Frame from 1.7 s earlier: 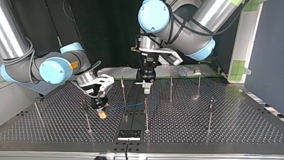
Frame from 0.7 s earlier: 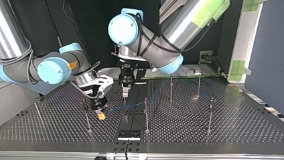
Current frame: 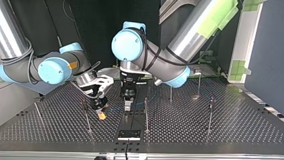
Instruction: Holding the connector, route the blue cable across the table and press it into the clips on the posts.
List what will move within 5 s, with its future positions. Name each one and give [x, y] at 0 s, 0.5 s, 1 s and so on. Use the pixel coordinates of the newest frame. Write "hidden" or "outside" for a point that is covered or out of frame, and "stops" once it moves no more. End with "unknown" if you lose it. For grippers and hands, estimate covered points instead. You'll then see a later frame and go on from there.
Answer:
small cable connector: [104, 111] [105, 111] [105, 111] [105, 111] [106, 110] [108, 104] [110, 94] [111, 88] [111, 81] [112, 73] [109, 71]
robot's left gripper: [127, 105] [125, 102] [125, 107] [129, 110] [130, 110] [131, 100] [134, 88] [134, 80] [134, 73] [133, 75] [131, 76]
robot's right gripper: [105, 112] [105, 112] [105, 112] [106, 112] [106, 112] [110, 105] [110, 94] [112, 88] [111, 81] [112, 73] [109, 69]

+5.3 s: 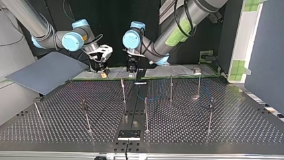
blue cable: [162, 82] [162, 82] [162, 83] [161, 84] [160, 84] [159, 85] stops
small cable connector: [106, 73] [104, 76] [102, 79] [101, 83] [98, 86] [94, 87] [90, 86] stops
robot's left gripper: [130, 76] [131, 82] [134, 87] [136, 93] [135, 89] [134, 83] [128, 77] [110, 73] [105, 71] [106, 75] [110, 78]
robot's right gripper: [106, 73] [105, 75] [103, 79] [101, 85] [98, 87] [95, 87] [90, 86] stops

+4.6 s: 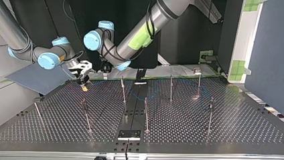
small cable connector: [87, 86] [87, 86] [87, 86] [87, 87] [88, 87] [87, 89] [85, 91] [81, 94] [76, 97] [72, 101] [69, 104]
robot's left gripper: [106, 76] [110, 78] [105, 85] [108, 83] [110, 85] [106, 84] [108, 86] [106, 91] [102, 93] [102, 94] [96, 99]
robot's right gripper: [88, 86] [88, 86] [88, 86] [87, 87] [89, 87] [89, 87] [87, 90] [82, 94] [76, 99] [73, 102] [68, 107]

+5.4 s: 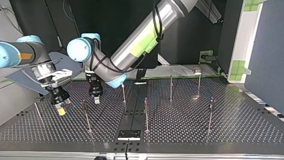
small cable connector: [66, 107] [69, 103] [71, 103] [69, 104] [69, 105] [68, 106] [68, 106] [68, 106] [68, 106] [67, 106] [65, 106]
robot's left gripper: [97, 102] [96, 91] [101, 94] [101, 104] [102, 111] [102, 107] [105, 99] [102, 92] [98, 90] [99, 93] [93, 89]

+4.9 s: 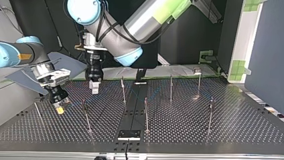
robot's left gripper: [93, 90] [102, 89] [114, 85] [133, 79] [124, 63] [128, 56] [139, 55] [141, 48] [143, 43] [152, 43] [159, 38]

